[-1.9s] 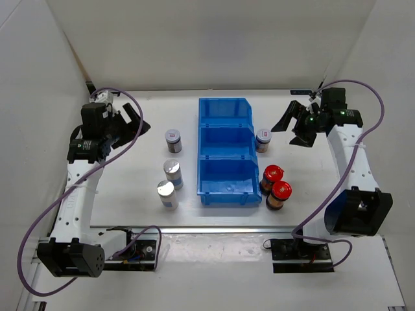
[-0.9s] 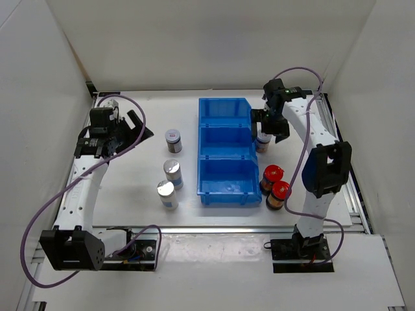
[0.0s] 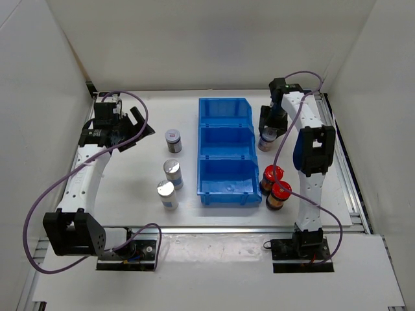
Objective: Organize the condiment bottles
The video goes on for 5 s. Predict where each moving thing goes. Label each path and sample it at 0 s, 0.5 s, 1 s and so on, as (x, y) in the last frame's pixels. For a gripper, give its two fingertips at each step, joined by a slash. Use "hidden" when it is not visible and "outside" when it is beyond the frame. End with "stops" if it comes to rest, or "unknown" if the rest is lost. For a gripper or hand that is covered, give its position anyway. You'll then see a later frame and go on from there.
small white-lidded jar: (267, 139) (267, 107) (249, 103) (245, 114) (242, 120) stops
robot's left gripper: (136, 142)/(153, 131) (135, 142)/(153, 131) (135, 143)/(152, 132) (135, 142)/(152, 131) (136, 143)/(154, 133) (149, 134)/(166, 127) (159, 128)/(177, 126) (167, 137)/(183, 137) (169, 133)/(179, 133) (165, 132)/(183, 132) (170, 133)/(185, 132)
robot's right gripper: (262, 135)/(275, 138) (264, 107)/(278, 111) (232, 106)/(245, 108) (236, 117)/(249, 119) (233, 118)/(252, 120) (250, 87)/(271, 93) (249, 122)/(269, 128) (253, 121)/(275, 127) (257, 128)/(278, 134) (258, 129)/(280, 135) (263, 127)/(285, 135)

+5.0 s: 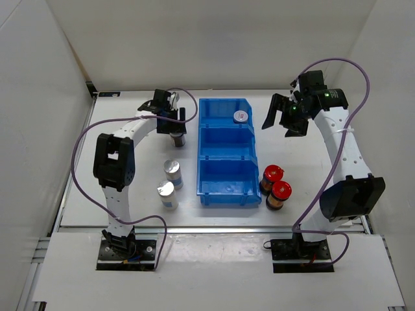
small white-lidded jar: (178, 137) (179, 88) (213, 97) (218, 114) (220, 122) stops
red-lidded sauce jar: (271, 179) (271, 179) (271, 179) (271, 179) (271, 179) (271, 179) (271, 178) (267, 140) (247, 143) (241, 147) (241, 147)
robot's left gripper: (170, 133)/(185, 132) (167, 91)/(182, 90) (212, 101)/(225, 102) (211, 119)/(227, 121) (195, 93)/(214, 94) (166, 101)/(188, 100) (153, 122)/(175, 121) (150, 128)/(172, 128) (148, 128)/(171, 128) stops
robot's right gripper: (263, 127)/(285, 135) (263, 128)/(285, 135) (265, 134)/(286, 141) (270, 139)/(292, 147) (266, 157)/(289, 161) (263, 174)/(287, 173) (265, 177)/(283, 176) (262, 137)/(280, 137) (237, 146)/(253, 144) (232, 139)/(254, 137) (261, 160)/(287, 161)

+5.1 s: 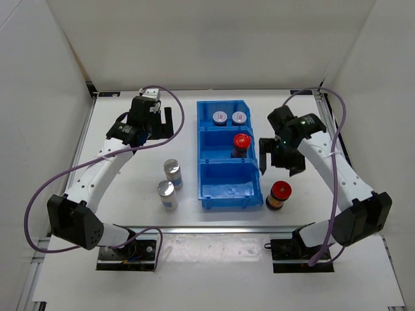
red-lidded sauce jar: (278, 195) (278, 195) (276, 187) (271, 139) (245, 130) (221, 150) stops
silver-capped shaker: (173, 174) (173, 174) (173, 174) (173, 174) (173, 174) (173, 174) (173, 174) (173, 174) (177, 160) (186, 127) (231, 152)
robot's left gripper: (149, 131)/(171, 131) (149, 134)/(171, 133) (149, 135)/(171, 134) (148, 135)/(170, 134) (147, 135)/(169, 134) (148, 134)/(170, 134) (157, 146)/(178, 150) (166, 154)/(184, 162) (168, 163)/(181, 168) (173, 119)/(188, 126) (230, 133)/(239, 146)
robot's right gripper: (264, 173)/(289, 174) (266, 192)/(291, 194) (269, 196)/(289, 197) (264, 133)/(283, 136) (226, 137)/(243, 135) (215, 151)/(231, 146) (213, 132)/(235, 128) (232, 103)/(256, 103) (237, 111)/(261, 112) (252, 117)/(277, 119) (262, 126)/(287, 129)

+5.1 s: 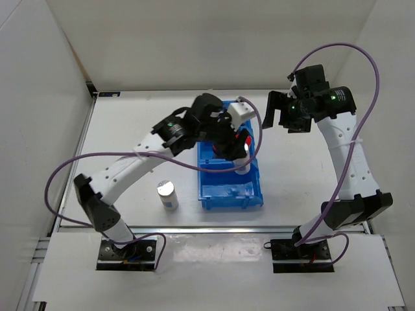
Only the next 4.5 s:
silver-capped shaker: (241, 159) (238, 179) stops
silver-capped shaker: (167, 195) (167, 195) (167, 195) (167, 195) (167, 195) (174, 181) (192, 160) (206, 172) (211, 178) (211, 180)
robot's left gripper: (237, 141)/(246, 154) (236, 165)/(244, 175) (229, 145)/(245, 161) (169, 172)/(190, 179) (157, 189)/(180, 192) (159, 187)/(174, 189) (191, 135)/(207, 142) (203, 162)/(216, 170) (202, 167)/(219, 177) (169, 119)/(194, 127)
robot's right gripper: (263, 126)/(288, 130) (265, 127)/(290, 131) (266, 130)/(290, 133) (259, 133)/(283, 137) (258, 130)/(281, 134) (256, 129)/(279, 133) (260, 129)/(283, 134) (266, 133)/(289, 140) (266, 136)/(289, 143) (272, 134)/(295, 143)

